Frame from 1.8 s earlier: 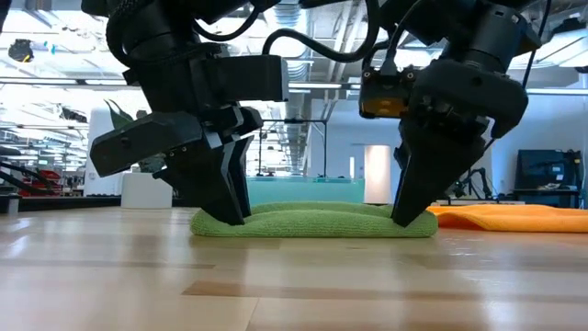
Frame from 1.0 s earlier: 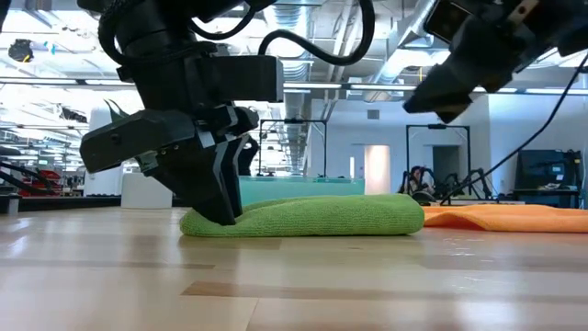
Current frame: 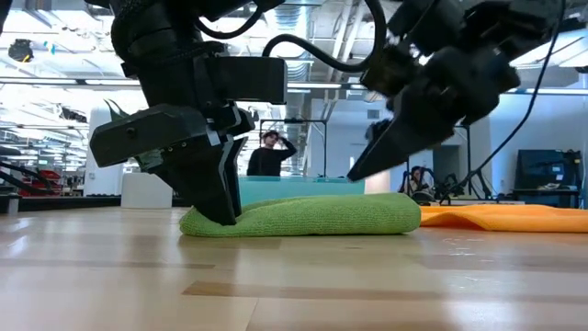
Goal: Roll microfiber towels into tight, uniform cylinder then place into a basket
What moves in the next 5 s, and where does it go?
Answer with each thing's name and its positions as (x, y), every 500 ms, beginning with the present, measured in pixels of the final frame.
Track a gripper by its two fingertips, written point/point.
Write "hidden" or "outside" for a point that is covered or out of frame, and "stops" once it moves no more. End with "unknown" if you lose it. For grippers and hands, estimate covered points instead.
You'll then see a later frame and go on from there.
robot's left gripper: (221, 236)/(214, 244) (217, 236)/(210, 244) (216, 217)/(207, 226) (135, 126)/(120, 131) (74, 105)/(73, 105) (212, 108)/(211, 106) (234, 144)/(238, 125) (239, 205)/(243, 198) (233, 238)/(236, 230) (231, 237)/(232, 234) (232, 219)/(232, 218)
robot's right gripper: (363, 165)/(349, 177) (365, 227)/(353, 231) (378, 239)/(369, 241) (378, 241)/(375, 242) (377, 241)/(374, 241) (377, 241)/(374, 242) (377, 241)/(374, 242) (377, 241)/(374, 241) (377, 241)/(374, 241) (377, 241)/(373, 241) (370, 231)/(368, 231)

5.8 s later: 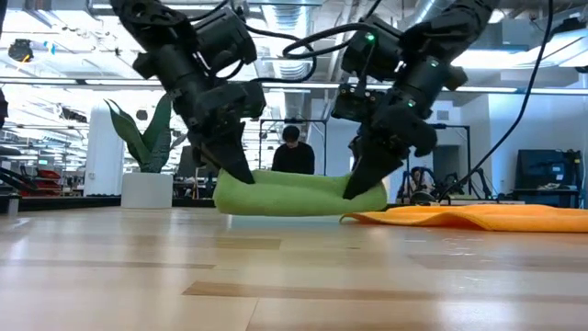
green microfiber towel: (300, 194) (296, 169) (292, 144) (295, 163) (298, 182) (301, 200) (304, 201) stops
robot's left gripper: (248, 187)/(249, 186) (258, 156)/(258, 156) (263, 133)/(263, 133) (264, 166)/(265, 166) (262, 187)/(262, 187) (262, 186)/(263, 186) (268, 165)/(269, 165) (264, 166)/(265, 166) (269, 160)/(271, 159) (312, 137)/(313, 136) (366, 108)/(369, 106)
robot's right gripper: (347, 199)/(346, 199) (331, 177)/(331, 177) (322, 152)/(322, 151) (326, 167)/(326, 167) (334, 191)/(333, 191) (337, 194)/(336, 194) (340, 197)/(338, 196) (343, 183)/(339, 181) (383, 133)/(379, 136) (407, 122)/(405, 126) (402, 79)/(400, 85)

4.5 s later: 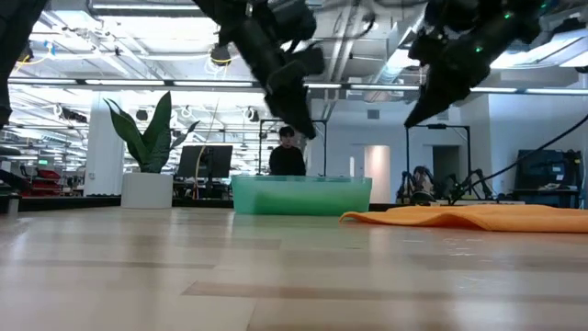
orange microfiber towel: (492, 218) (492, 218) (492, 218) (492, 218) (489, 218) (483, 222) (466, 228) (446, 234) (434, 233) (428, 233) (428, 234)
robot's left gripper: (312, 137)/(313, 136) (366, 108)/(369, 106) (365, 144)/(369, 144) (374, 192)/(379, 194) (357, 218)/(361, 221) (346, 244)/(346, 242) (297, 265)/(296, 254) (227, 260)/(221, 253) (272, 227)/(268, 228) (227, 218)/(219, 216) (313, 157)/(312, 160)
robot's right gripper: (407, 122)/(405, 126) (402, 79)/(400, 85) (411, 73)/(408, 78) (409, 73)/(407, 78) (420, 86)/(418, 91) (421, 88)/(419, 93) (421, 88)/(420, 94) (434, 92)/(431, 99) (434, 92)/(431, 99) (434, 93)/(432, 100) (429, 108)/(427, 113)

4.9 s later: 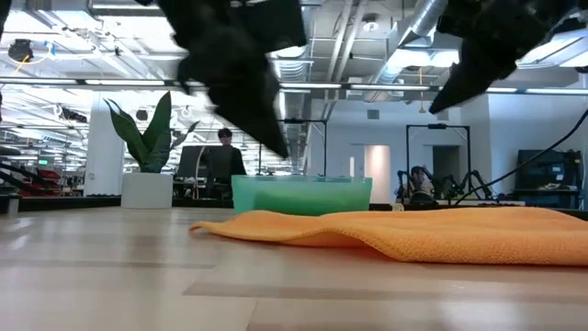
orange microfiber towel: (428, 234) (426, 234) (407, 238) (358, 255) (348, 256) (338, 257) stops
robot's left gripper: (291, 157)/(289, 160) (342, 208)/(345, 214) (289, 250)/(297, 253) (253, 259)/(262, 262) (294, 155)/(300, 162) (268, 219)/(274, 226) (263, 226)/(269, 233) stops
robot's right gripper: (432, 105)/(430, 111) (425, 115)/(424, 119) (426, 116)/(426, 121) (462, 96)/(456, 109) (467, 84)/(462, 99) (462, 145)/(463, 151) (438, 164)/(445, 172) (435, 168)/(444, 178) (427, 152)/(434, 165) (411, 177)/(421, 185) (438, 215)/(449, 219)

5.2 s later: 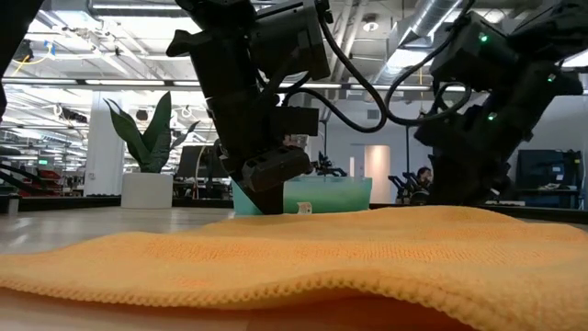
orange microfiber towel: (338, 257) (338, 257) (336, 257) (334, 257) (350, 247) (358, 242) stops
robot's left gripper: (263, 226)/(268, 234) (262, 226)/(268, 234) (259, 225)/(265, 232) (235, 215)/(240, 222) (248, 202)/(254, 209) (247, 189)/(251, 196) (186, 134)/(185, 137) (213, 115)/(213, 110) (255, 88)/(256, 82) (249, 122)/(260, 113) (255, 190)/(267, 183)
robot's right gripper: (426, 223)/(437, 228) (433, 224)/(442, 228) (436, 228)/(437, 228) (441, 201)/(441, 202) (428, 187)/(429, 187) (428, 190)/(430, 190) (428, 191)/(431, 191) (420, 180)/(423, 181) (432, 116)/(434, 116) (446, 115)/(447, 116) (433, 127)/(439, 129)

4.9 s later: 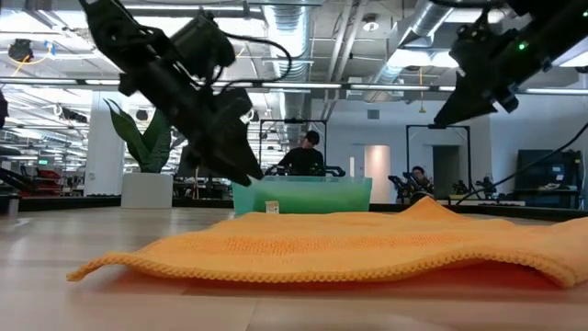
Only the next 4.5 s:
orange microfiber towel: (358, 243) (358, 243) (358, 243) (358, 243) (358, 243) (358, 242) (357, 241) (357, 241) (356, 240) (352, 230)
robot's left gripper: (251, 184)/(262, 178) (239, 199)/(252, 197) (246, 214)/(260, 212) (249, 216)/(261, 214) (256, 215)/(264, 213) (260, 214)/(262, 213) (259, 215)/(260, 215) (259, 215)/(259, 215) (259, 214)/(259, 214) (253, 206)/(253, 206)
robot's right gripper: (434, 122)/(439, 124) (429, 145)/(441, 145) (424, 148)/(437, 149) (427, 157)/(437, 160) (424, 178)/(436, 179) (424, 182)/(435, 183) (418, 203)/(429, 202) (415, 207)/(421, 208) (417, 206)/(417, 206) (403, 166)/(403, 166)

